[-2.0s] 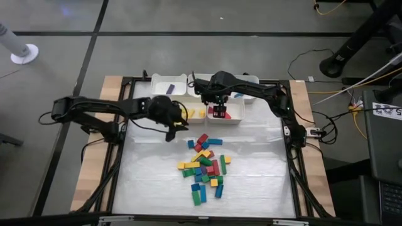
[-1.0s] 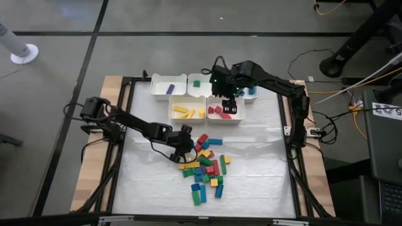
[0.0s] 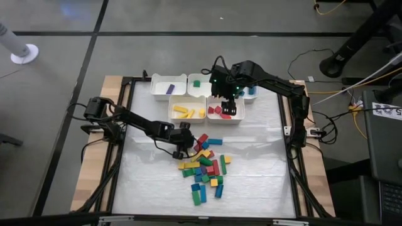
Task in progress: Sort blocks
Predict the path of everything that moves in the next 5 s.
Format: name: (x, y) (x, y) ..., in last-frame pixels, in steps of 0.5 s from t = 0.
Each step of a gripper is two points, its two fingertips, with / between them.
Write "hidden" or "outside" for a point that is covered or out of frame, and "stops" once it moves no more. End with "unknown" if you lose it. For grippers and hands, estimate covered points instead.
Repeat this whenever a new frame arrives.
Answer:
blue cube: hidden (199, 136) (208, 119) (209, 122) (211, 125) (212, 125) (213, 127) (213, 130) (212, 135) stops
robot's left gripper: (192, 140)/(191, 146) (200, 132)/(200, 137) (210, 116)/(211, 122) (212, 119)/(213, 124) (213, 125)/(213, 130) (215, 124)/(216, 128) (216, 124)/(216, 129) (216, 126)/(216, 131) (215, 133)/(214, 138) stops
robot's right gripper: (224, 106)/(225, 96) (230, 104)/(230, 94) (243, 121)/(236, 110) (221, 128)/(216, 118) (220, 135)/(214, 125) (213, 131)/(210, 119) (214, 133)/(209, 122) (214, 137)/(209, 126) (215, 141)/(209, 130) (214, 143)/(209, 132) (211, 143)/(207, 132)

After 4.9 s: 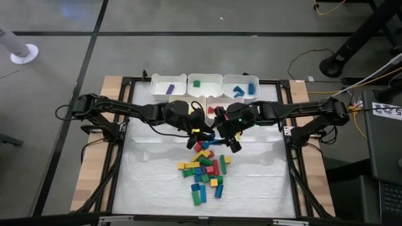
robot's left gripper: (214, 134)/(213, 139) (214, 134)/(214, 139) (214, 134)/(214, 139) (214, 133)/(214, 138) (208, 126)/(208, 133) (195, 123)/(195, 131) (195, 130)/(195, 138) (182, 149)/(181, 157) (184, 160)/(182, 169) (183, 161)/(181, 169) (181, 156)/(180, 160)
robot's right gripper: (212, 143)/(208, 132) (209, 143)/(205, 132) (208, 139)/(207, 135) (209, 139)/(207, 135) (213, 132)/(212, 129) (225, 97)/(226, 94) (233, 88)/(234, 83) (233, 90)/(234, 85) (231, 93)/(233, 87) (232, 100)/(233, 95) (233, 110)/(233, 104)

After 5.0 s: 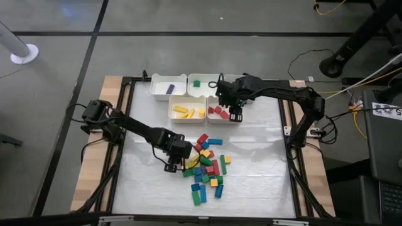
robot's left gripper: (181, 156)/(180, 160) (185, 128)/(185, 133) (185, 102)/(186, 109) stops
robot's right gripper: (233, 110)/(233, 104) (236, 136)/(235, 130) (232, 151)/(232, 144) (229, 158)/(229, 151) (226, 163)/(226, 157) (227, 164)/(227, 158) (223, 163)/(223, 157) (226, 163)/(226, 157) (230, 161)/(230, 155) stops

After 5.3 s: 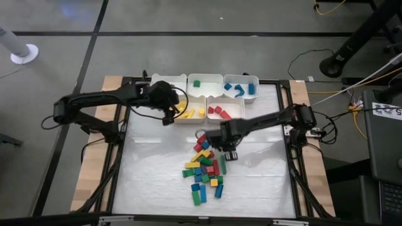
green arch block: (188, 173) (188, 173) (188, 173) (188, 173) (188, 173) (188, 173) (188, 173) (186, 175) (185, 149) (190, 99) (193, 91)
robot's left gripper: (178, 103)/(179, 111) (169, 113)/(171, 122) (169, 123)/(171, 131) (180, 142)/(181, 151) (182, 169)/(183, 178) (182, 168)/(184, 177) (184, 169)/(186, 178) (183, 172)/(183, 177) (181, 150)/(181, 155) (189, 95)/(190, 100) (195, 84)/(196, 89)
robot's right gripper: (226, 146)/(225, 142) (194, 111)/(194, 105) (189, 108)/(190, 98) (191, 98)/(194, 88) (206, 83)/(209, 73) (218, 80)/(220, 70) (219, 81)/(222, 71) (220, 102)/(223, 93) (225, 102)/(229, 94) (236, 128)/(243, 122) (226, 146)/(234, 142)

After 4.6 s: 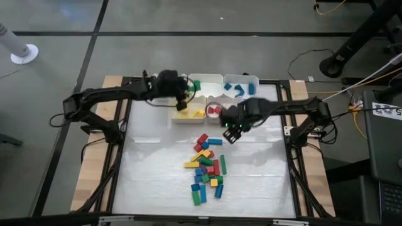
long green block: (223, 164) (223, 164) (223, 164) (223, 164) (222, 163) (224, 150) (228, 132) (233, 114) stops
robot's left gripper: (190, 89)/(191, 93) (194, 84)/(196, 90) (194, 83)/(197, 91) (194, 84)/(196, 92) (194, 82)/(196, 90) (184, 82)/(187, 91) (174, 101)/(178, 109) (176, 116)/(180, 123) stops
robot's right gripper: (234, 133)/(241, 127) (225, 148)/(233, 144) (221, 159)/(230, 157) (220, 163)/(228, 161) (221, 162)/(222, 162) (218, 139)/(220, 138) (207, 89)/(210, 86) (217, 80)/(220, 78) (234, 105)/(236, 102) (230, 111)/(232, 109) (229, 115)/(232, 113)

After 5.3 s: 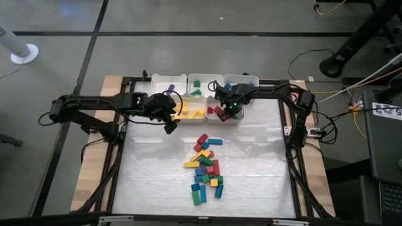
long green block: (233, 114) hidden (199, 90) stops
long yellow block: (192, 164) (192, 164) (192, 164) (192, 164) (192, 164) (192, 164) (188, 151) (183, 135) (179, 113) (179, 107) (180, 108)
robot's left gripper: (176, 113)/(180, 120) (176, 113)/(180, 120) (176, 113)/(180, 120) (180, 137)/(182, 146) (188, 158)/(189, 167) (188, 158)/(189, 166) (187, 162)/(187, 166) (179, 145)/(178, 148) (174, 109)/(175, 113) (174, 101)/(175, 108) (175, 100)/(176, 107)
robot's right gripper: (230, 114)/(231, 113) (211, 95)/(213, 94) (199, 78)/(202, 75) (200, 81)/(204, 77) (210, 92)/(213, 88) (220, 99)/(222, 95) (222, 100)/(224, 96) (218, 111)/(219, 106) (217, 128)/(218, 123) (218, 145)/(218, 140) (217, 145)/(218, 141)

